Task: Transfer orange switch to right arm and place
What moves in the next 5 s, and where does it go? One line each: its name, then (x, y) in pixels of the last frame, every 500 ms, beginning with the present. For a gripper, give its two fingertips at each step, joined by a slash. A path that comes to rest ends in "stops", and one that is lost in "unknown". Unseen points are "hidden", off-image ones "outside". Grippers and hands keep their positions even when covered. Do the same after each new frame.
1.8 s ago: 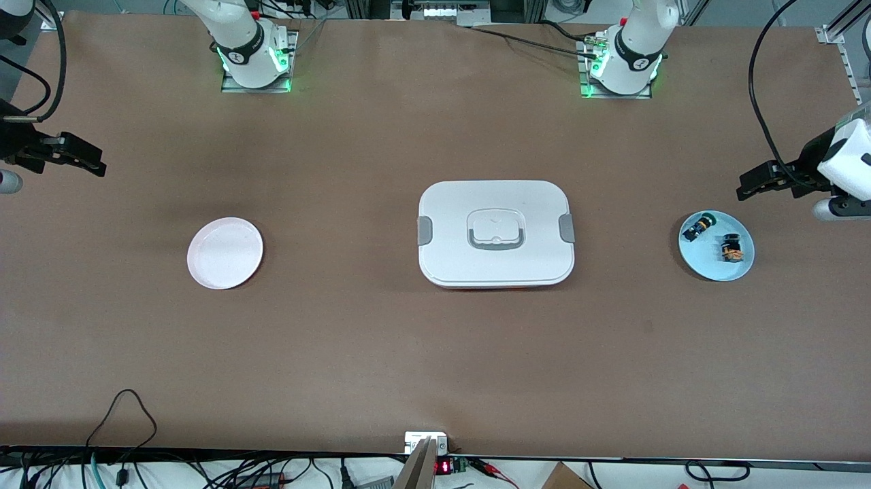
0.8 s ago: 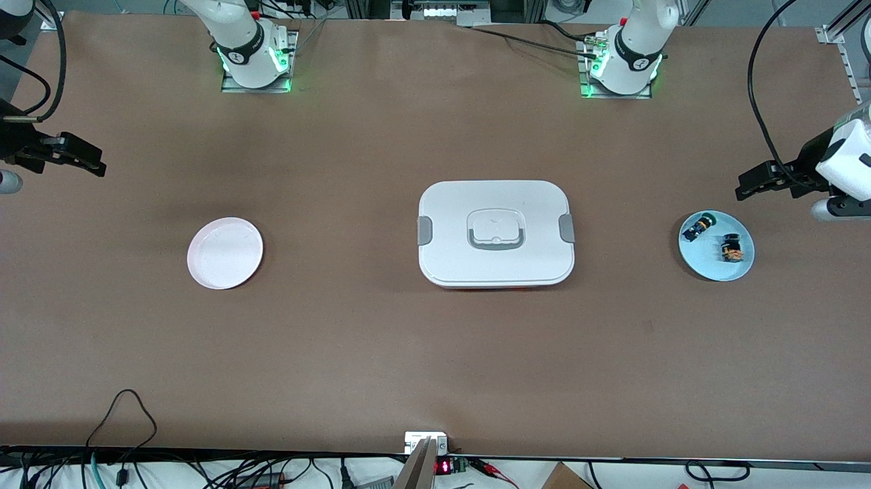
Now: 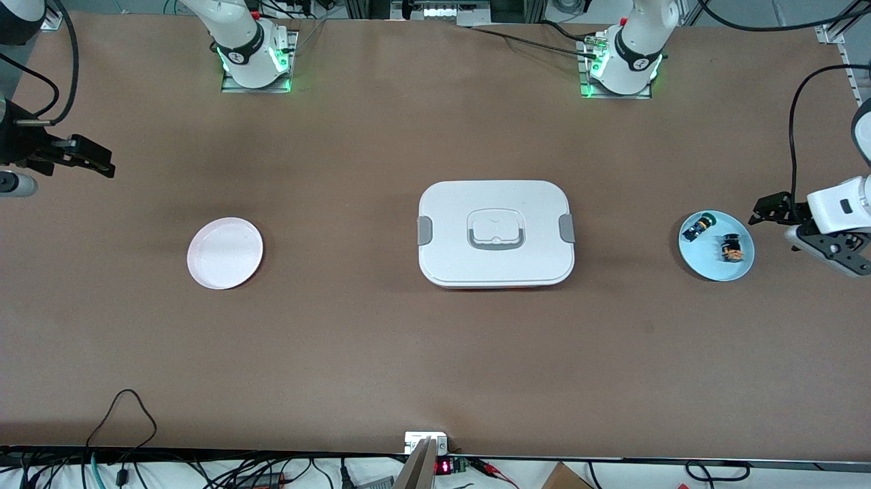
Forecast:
orange and black switch: (732, 247) (732, 247) (732, 247) (732, 247) (731, 246) (729, 244) (730, 245) (730, 246) (731, 247) (720, 245) (680, 235)
robot's left gripper: (752, 221)/(792, 246) (747, 223)/(770, 256) (747, 229)/(758, 264) (741, 233)/(749, 268) (738, 229)/(744, 263) (735, 224)/(740, 258) (733, 225)/(738, 258) (731, 227)/(735, 261) (730, 233)/(733, 259) (716, 234)/(721, 260) (687, 227)/(691, 255)
robot's right gripper: (54, 171)/(111, 173) (74, 175)/(130, 175) (99, 179)/(152, 176) (123, 181)/(171, 177) (174, 195)/(213, 188) (230, 195)/(254, 186) (287, 190)/(293, 184) (367, 194)/(372, 186) (380, 202)/(383, 194) (418, 198)/(415, 187) (459, 201)/(465, 187)

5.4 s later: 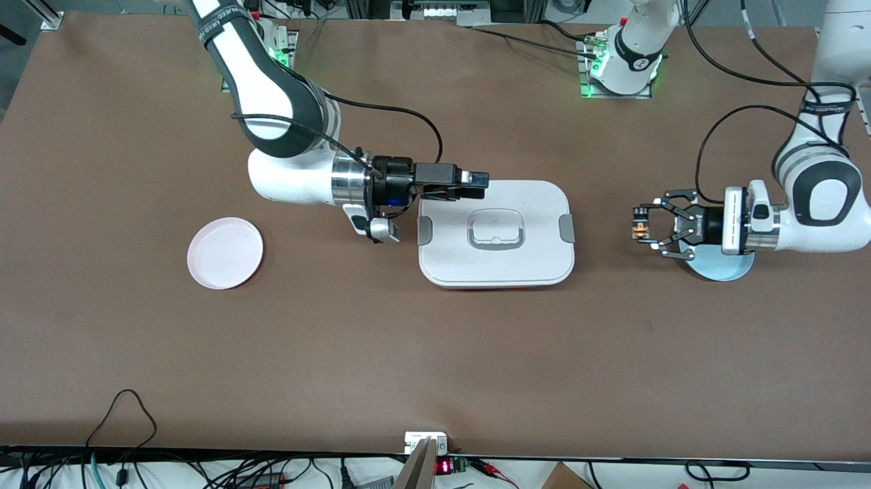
orange and black switch: (641, 224) (561, 196) (481, 169) (474, 169) (472, 167) (473, 170) (475, 170) (472, 169) (467, 166) (439, 176) (393, 184)
robot's left gripper: (639, 208)/(637, 239) (558, 175)/(551, 212) (482, 151)/(475, 191) (476, 154)/(470, 194) (473, 152)/(467, 193) (474, 155)/(468, 196) (474, 155)/(469, 196) (472, 152)/(466, 193) (529, 187)/(530, 242) (618, 231)/(628, 279) (681, 250)/(699, 288)
robot's right gripper: (485, 192)/(490, 181) (481, 199)/(486, 190) (484, 199)/(490, 191) (483, 202)/(487, 195) (479, 198)/(483, 190) (480, 191)/(484, 183) (487, 185)/(489, 181) (484, 182)/(486, 178) (479, 181)/(480, 177) (457, 189)/(461, 183) (410, 198)/(417, 189)

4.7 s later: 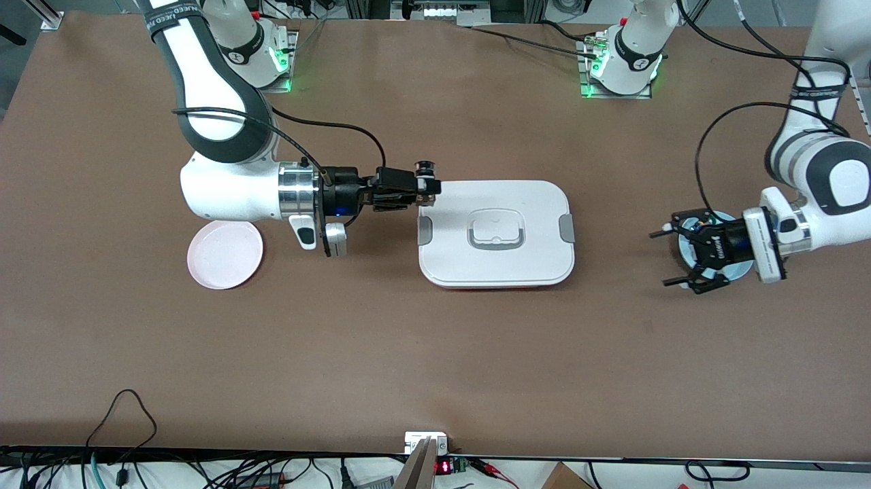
orange and black switch: (426, 181) (369, 186) (312, 196) (265, 207) (226, 219) (222, 226) (226, 230) (227, 238) stops
robot's left gripper: (649, 238)/(662, 282) (702, 254)/(724, 287) (757, 261)/(793, 286) (769, 248)/(814, 265) (750, 210)/(800, 214) (742, 174)/(795, 168) (754, 173)/(806, 166) (748, 177)/(799, 170) stops
robot's right gripper: (437, 195)/(442, 187) (379, 198)/(388, 188) (317, 205)/(327, 194) (252, 222)/(262, 208) (226, 242)/(234, 227) (219, 253)/(224, 237) (224, 250)/(228, 235) (228, 255)/(232, 240) (224, 260)/(234, 235) (193, 264)/(217, 232) (173, 242)/(208, 220)

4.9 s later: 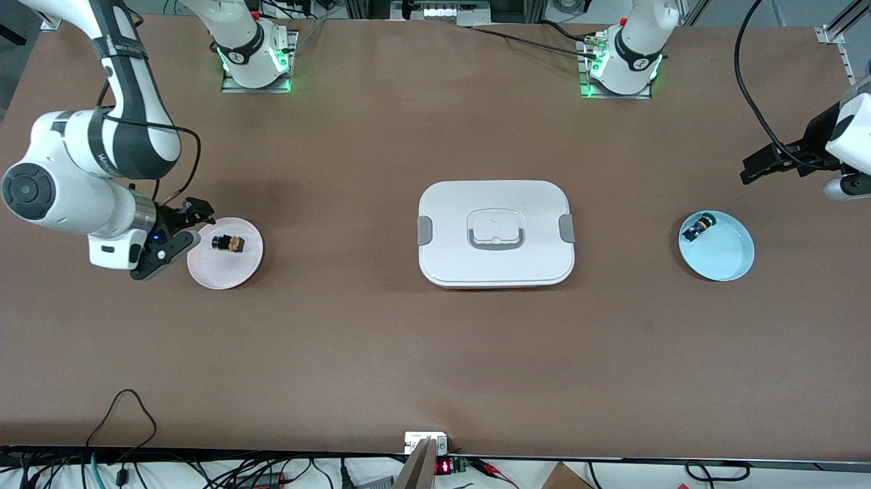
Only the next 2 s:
robot's right gripper: (176, 246)/(210, 222) (162, 208)/(204, 205) (78, 187)/(132, 191) (41, 169)/(97, 176) (40, 152)/(97, 155)

